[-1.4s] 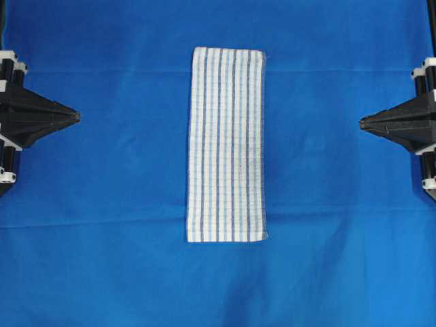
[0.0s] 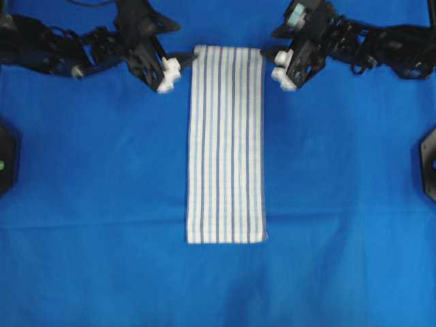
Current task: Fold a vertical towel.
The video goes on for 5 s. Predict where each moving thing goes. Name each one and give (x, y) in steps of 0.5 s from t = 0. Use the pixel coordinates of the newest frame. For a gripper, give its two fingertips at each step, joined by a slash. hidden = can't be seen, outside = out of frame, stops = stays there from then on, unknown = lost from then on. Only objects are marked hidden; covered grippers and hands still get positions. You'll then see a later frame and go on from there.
blue-striped white towel: (226, 145) (226, 144) (227, 142) (228, 123) (228, 111) (228, 132) (227, 157) (227, 161) stops
robot's left gripper: (180, 26)/(200, 60) (193, 38)/(208, 62) (201, 52)/(204, 57) (201, 21)/(204, 27) (199, 20)/(202, 26) (193, 68)/(195, 75) (194, 144)/(194, 151) (192, 178)/(192, 185) (195, 182)/(194, 189) (196, 177)/(191, 213) (177, 172)/(169, 212)
robot's right gripper: (258, 60)/(276, 30) (253, 65)/(268, 40) (256, 60)/(263, 48) (259, 32)/(267, 20) (262, 20)/(270, 7) (263, 69)/(268, 53) (262, 146)/(263, 129) (261, 183)/(261, 167) (256, 189)/(257, 173) (255, 215)/(255, 175) (278, 221)/(272, 173)

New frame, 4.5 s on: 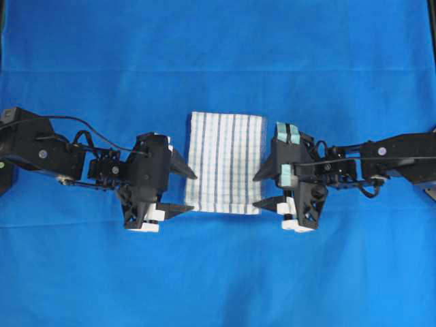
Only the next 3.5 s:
robot's left gripper: (197, 174)/(192, 211) (181, 174)/(173, 213) (114, 145)/(103, 191) (50, 116)/(44, 158) (45, 118)/(39, 157) stops
robot's right gripper: (254, 213)/(255, 172) (275, 222)/(269, 176) (340, 183)/(331, 128) (393, 159)/(388, 108) (389, 157)/(387, 109) stops

